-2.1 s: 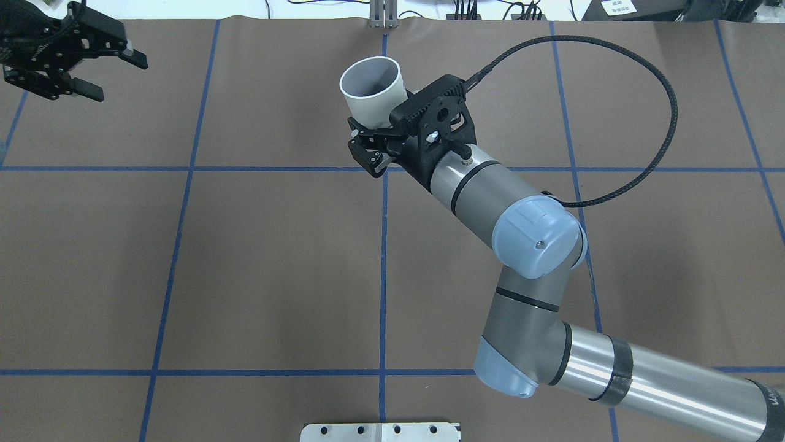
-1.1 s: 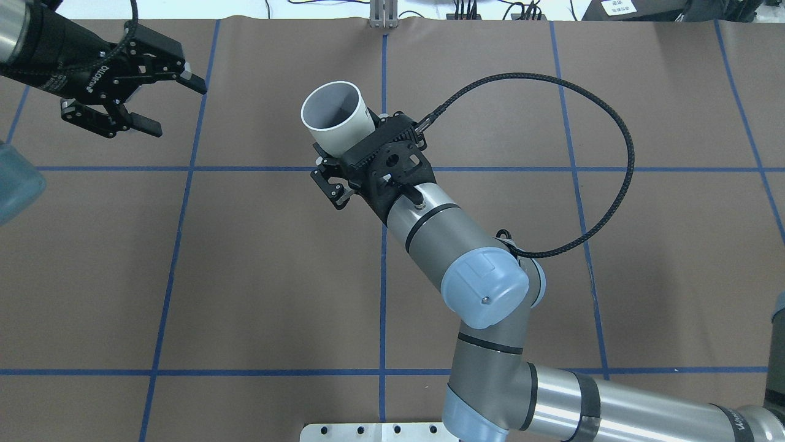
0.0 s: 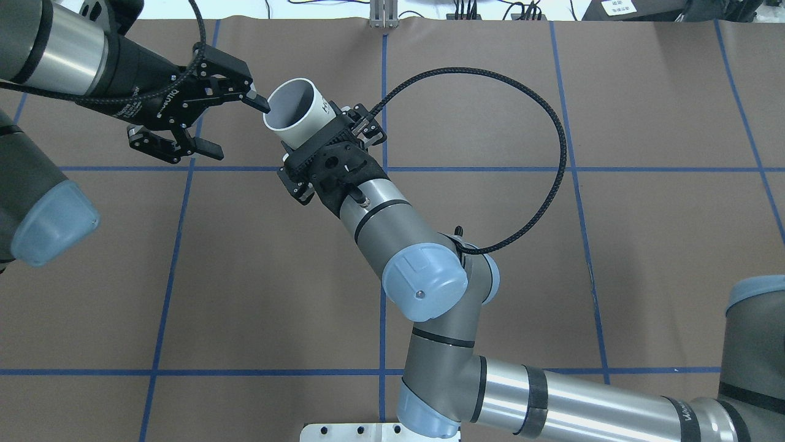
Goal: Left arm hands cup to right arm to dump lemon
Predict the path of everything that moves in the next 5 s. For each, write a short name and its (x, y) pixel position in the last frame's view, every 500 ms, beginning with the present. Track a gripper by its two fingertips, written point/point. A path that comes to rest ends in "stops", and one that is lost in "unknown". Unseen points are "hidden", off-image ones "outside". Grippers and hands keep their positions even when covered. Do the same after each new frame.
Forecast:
white mug: (303, 117) (300, 119) (300, 124) (300, 129) stops
robot's left gripper: (223, 151)/(265, 109) (227, 151)/(267, 111) (243, 154)/(274, 125) (255, 158)/(281, 134) (260, 156)/(279, 139) (267, 153)/(275, 145) (270, 151)/(276, 145) (271, 148)/(275, 145) stops
robot's right gripper: (284, 141)/(326, 106) (281, 143)/(323, 107) (278, 149)/(321, 113) (279, 151)/(321, 115) (279, 153)/(321, 117) (277, 154)/(320, 118) (277, 157)/(321, 121) (278, 163)/(327, 123) (290, 167)/(341, 127) (303, 176)/(354, 136) (303, 203)/(353, 162)

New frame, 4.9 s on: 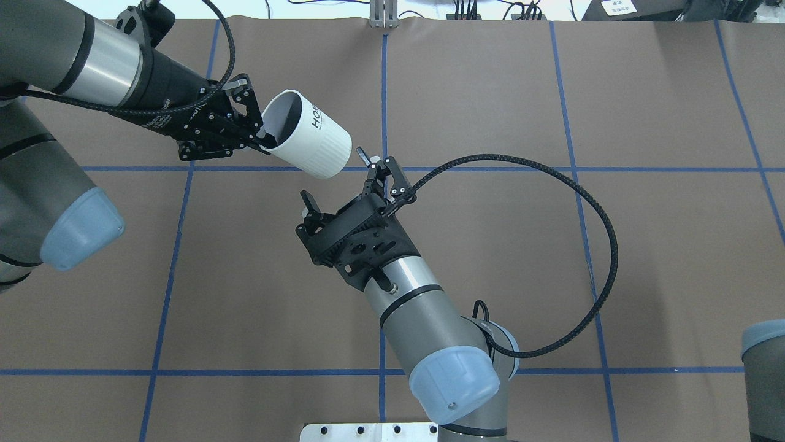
white mug: (305, 134) (282, 108) (228, 101) (168, 122) (107, 150) (67, 176) (70, 197) stops
robot's left gripper: (270, 145)/(272, 143) (250, 122)/(252, 120) (203, 108)/(205, 107) (124, 127)/(126, 126) (55, 158)/(58, 157) (30, 174)/(32, 174) (37, 193)/(42, 193) (36, 197)/(64, 198) outside/(3, 175) outside outside
robot's right gripper: (303, 201)/(354, 161) (304, 181)/(358, 139) (340, 141)/(394, 104) (385, 118)/(434, 88) (426, 102)/(473, 78) (479, 104)/(526, 88) (509, 110)/(559, 95) (514, 110)/(564, 96) (555, 97)/(607, 82) (655, 92)/(704, 73) (755, 143)/outside

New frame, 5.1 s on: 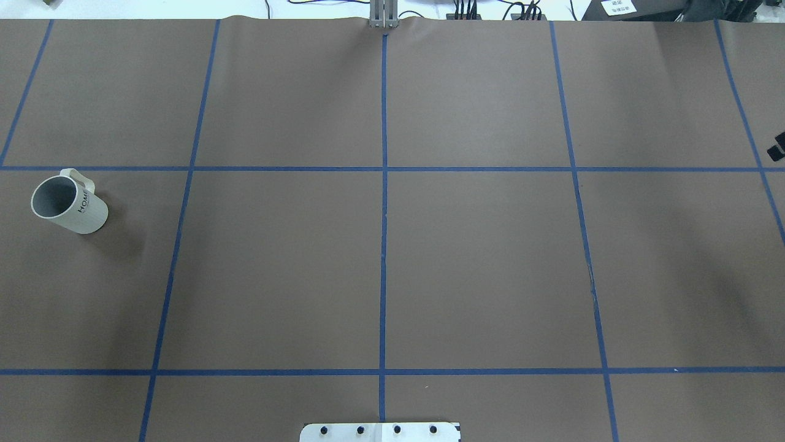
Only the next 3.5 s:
robot's right gripper: (765, 154)/outside outside outside stops

